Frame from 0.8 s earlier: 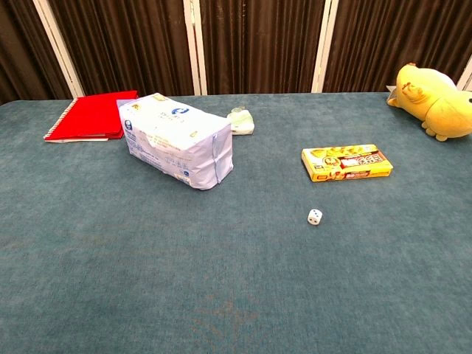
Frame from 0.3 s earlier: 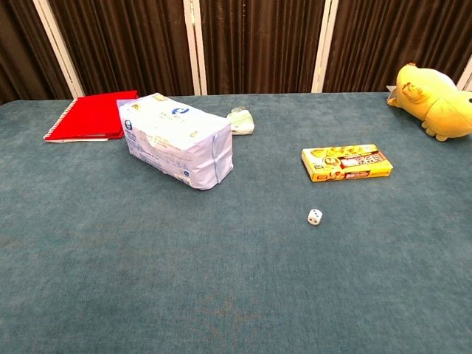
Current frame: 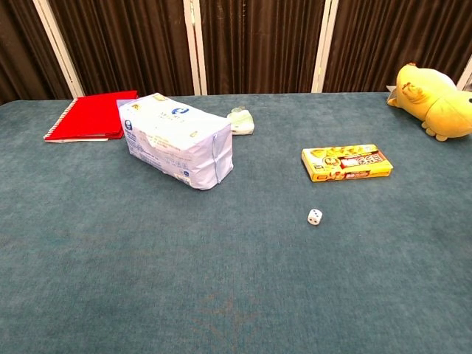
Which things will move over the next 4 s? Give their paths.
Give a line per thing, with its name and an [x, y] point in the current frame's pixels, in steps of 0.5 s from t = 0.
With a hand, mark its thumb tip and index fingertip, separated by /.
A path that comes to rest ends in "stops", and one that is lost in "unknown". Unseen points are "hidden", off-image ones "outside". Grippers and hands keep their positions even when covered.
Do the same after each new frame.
five-fingered robot hand: outside [394, 206]/[338, 161] [368, 230]/[314, 187] [357, 246]/[304, 204] [362, 253]/[310, 211] [363, 259]/[310, 214] [367, 277]/[308, 232] [380, 240]/[316, 189] outside

